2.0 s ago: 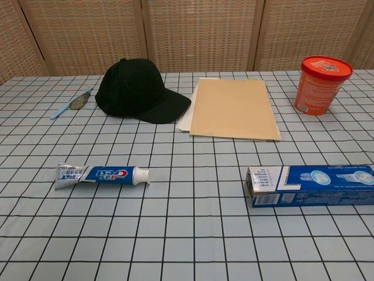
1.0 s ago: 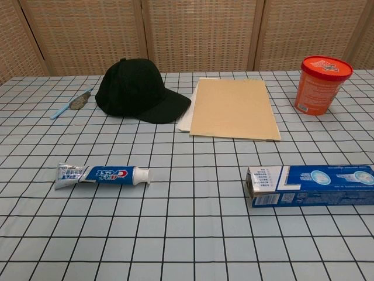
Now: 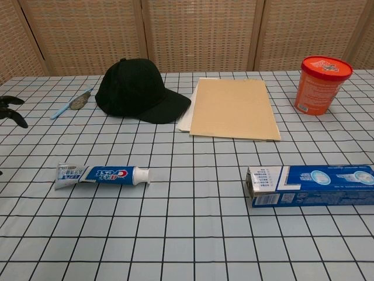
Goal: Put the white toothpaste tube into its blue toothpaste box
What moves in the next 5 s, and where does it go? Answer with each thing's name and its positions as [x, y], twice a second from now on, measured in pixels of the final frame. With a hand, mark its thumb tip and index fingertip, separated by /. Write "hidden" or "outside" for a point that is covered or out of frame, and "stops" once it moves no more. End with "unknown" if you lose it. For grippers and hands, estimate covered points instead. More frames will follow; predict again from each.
toothpaste tube with white cap: [103, 175] [103, 175] [103, 175] [103, 175] [105, 172] [95, 142] [59, 88] [37, 79] [29, 83] [26, 83] [43, 72]
blue toothpaste box: [317, 186] [317, 186] [317, 186] [317, 186] [317, 186] [317, 186] [317, 186] [317, 186] [317, 186] [317, 188] [304, 157]
left robot hand: [2, 173]/[27, 127] [51, 179]/[72, 140] [77, 186]/[94, 156] [87, 190]/[100, 162] [91, 177]/[96, 162] [81, 148]/[85, 133] [46, 95]/[49, 78] [23, 87]/[26, 68] [16, 90]/[20, 72] [13, 90]/[17, 73] [29, 80]/[34, 61]
right robot hand: outside outside outside outside outside outside [373, 173]/[369, 112] [349, 200]/[315, 139] [330, 205]/[302, 154] [324, 204]/[311, 169] [309, 174]/[302, 137]

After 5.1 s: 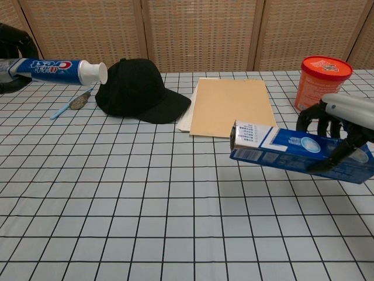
toothpaste tube with white cap: [46, 71] [67, 38] [95, 24] [126, 33] [150, 40] [177, 34] [213, 20] [237, 24] hidden hidden hidden
blue toothpaste box: [303, 152] [287, 113] [273, 88] [275, 85] [268, 87] [262, 80] [270, 63] [282, 56] [295, 54] [311, 88] [324, 146]
left robot hand: [32, 79]/[36, 60] [51, 44]/[59, 25] [81, 26]/[91, 9] [112, 34]/[123, 19] [136, 41]/[147, 25] [162, 32]/[175, 17] [192, 9]/[205, 4] outside outside outside [17, 105]/[40, 46]
right robot hand: [307, 170]/[300, 132] [290, 131]/[286, 94] [277, 105]/[274, 70] [279, 103]/[276, 66] [273, 105]/[270, 68] [267, 99]/[265, 63] [274, 85]/[278, 50] [284, 76]/[292, 43] [295, 72]/[305, 41] [311, 102]/[314, 65] [326, 154]/[314, 106]

